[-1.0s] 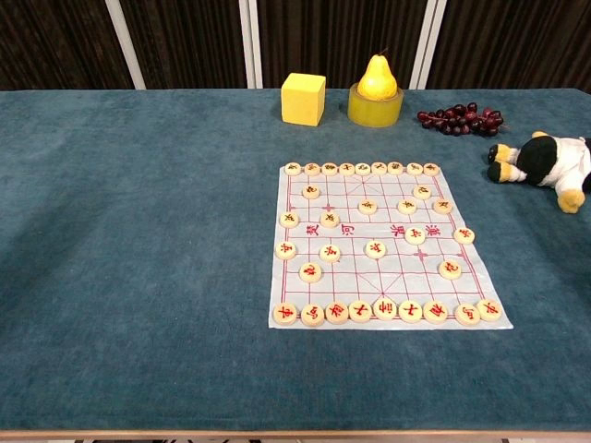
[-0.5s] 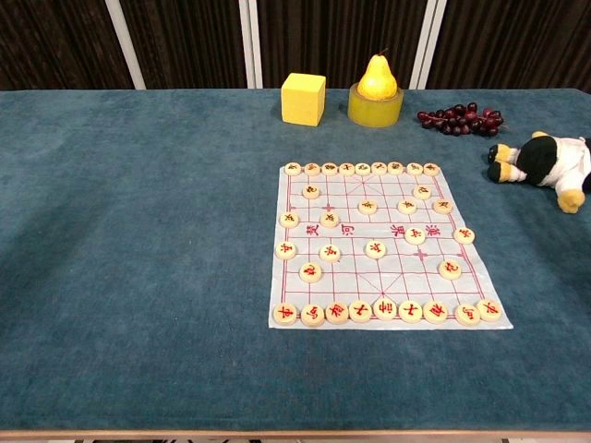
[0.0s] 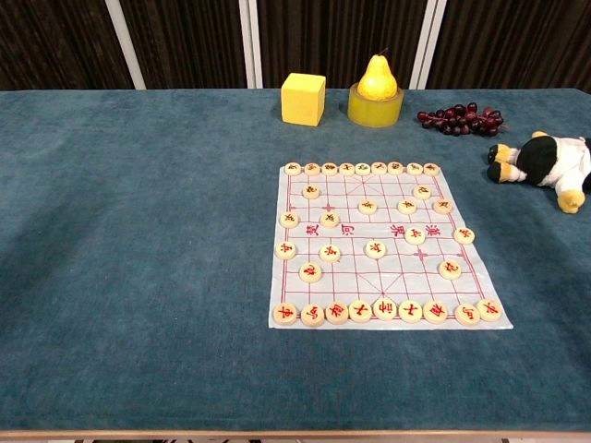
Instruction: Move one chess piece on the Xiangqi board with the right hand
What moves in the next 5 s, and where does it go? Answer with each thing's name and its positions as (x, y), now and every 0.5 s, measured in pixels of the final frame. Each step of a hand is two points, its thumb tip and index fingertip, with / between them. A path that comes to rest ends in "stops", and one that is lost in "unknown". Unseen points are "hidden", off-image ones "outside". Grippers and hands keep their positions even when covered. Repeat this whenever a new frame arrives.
round wooden Xiangqi piece with red soldier character: (375, 249) (375, 249) (375, 249) (375, 249) (375, 249) (375, 249) (375, 250) (374, 251) (372, 238) (374, 224) (374, 229)
right robot hand: outside (535, 117)/(502, 45) (434, 190)/(408, 151) (395, 231)/(376, 204) (387, 249)/(377, 232) (381, 254)/(372, 233) (377, 258)/(371, 237) (375, 260)/(370, 240) (373, 247)/(369, 227) (373, 232)/(370, 213) (374, 238)/(370, 219)

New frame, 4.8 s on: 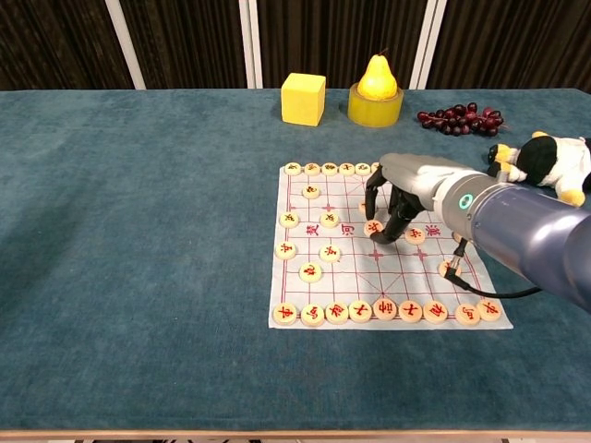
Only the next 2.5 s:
right robot hand: (373, 236)/(369, 218) (374, 240)/(371, 220) (376, 241)/(372, 220) (376, 235)/(366, 202) (404, 191)/(387, 128) outside

